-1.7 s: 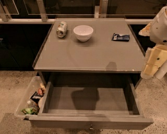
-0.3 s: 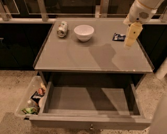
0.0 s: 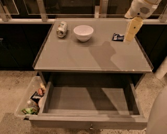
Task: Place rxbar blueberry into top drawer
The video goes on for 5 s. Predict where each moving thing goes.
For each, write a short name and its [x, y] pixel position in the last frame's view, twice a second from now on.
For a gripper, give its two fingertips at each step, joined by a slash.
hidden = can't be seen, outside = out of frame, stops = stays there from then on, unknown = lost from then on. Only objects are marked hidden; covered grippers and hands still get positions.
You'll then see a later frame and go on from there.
blue rxbar snack bar: [121, 37] [121, 37] [121, 37] [121, 37] [121, 37] [121, 37] [121, 37] [123, 37] [124, 38] [124, 39] [123, 40]
robot gripper: [127, 43]/[126, 16] [124, 43]/[124, 17] [120, 45]/[122, 22] [115, 46]/[119, 27] [112, 46]/[117, 27] [113, 47]/[118, 29] [113, 48]/[120, 30] [117, 49]/[125, 33] [121, 49]/[129, 35] [121, 48]/[128, 35] [121, 47]/[127, 36]

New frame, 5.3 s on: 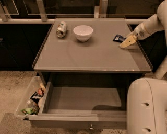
blue rxbar snack bar: [122, 40] [122, 40] [122, 41] [123, 41] [129, 38] [133, 41] [132, 43] [136, 32] [141, 21] [142, 21] [153, 23]
robot gripper: [121, 47]/[126, 37] [121, 47]/[126, 37] [121, 47]/[126, 37] [124, 44]/[126, 38] [131, 41]/[133, 35] [135, 45]/[137, 39] [134, 47]/[135, 41] [139, 37]/[141, 29] [145, 27]/[147, 17] [146, 27]/[148, 17] [158, 30]/[160, 18]

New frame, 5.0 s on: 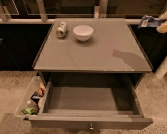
blue rxbar snack bar: [153, 23] [166, 25] [166, 31] [166, 49] [165, 64] [156, 71] [136, 76] [125, 84] [124, 91] [120, 108] [119, 114]
robot gripper: [158, 30]/[160, 18] [166, 33]/[166, 19] [166, 40]/[166, 25] [166, 59]/[166, 43] [166, 74]/[166, 57] [160, 80]/[160, 64] [140, 83]/[140, 69] [128, 92]/[127, 78] [127, 98]/[125, 85] [123, 115]/[121, 101] [121, 120]/[120, 107]

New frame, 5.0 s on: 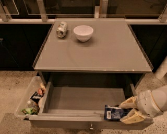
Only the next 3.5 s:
blue rxbar snack bar: [119, 114] [116, 97] [115, 92] [113, 94] [112, 98] [111, 102] [107, 108] [107, 108]
robot gripper: [121, 120]/[120, 107] [119, 103]/[119, 91] [117, 98]/[118, 87] [115, 100]/[116, 89] [114, 104]/[116, 93] [113, 107]/[115, 97] [109, 112]/[111, 102] [109, 112]/[111, 102]

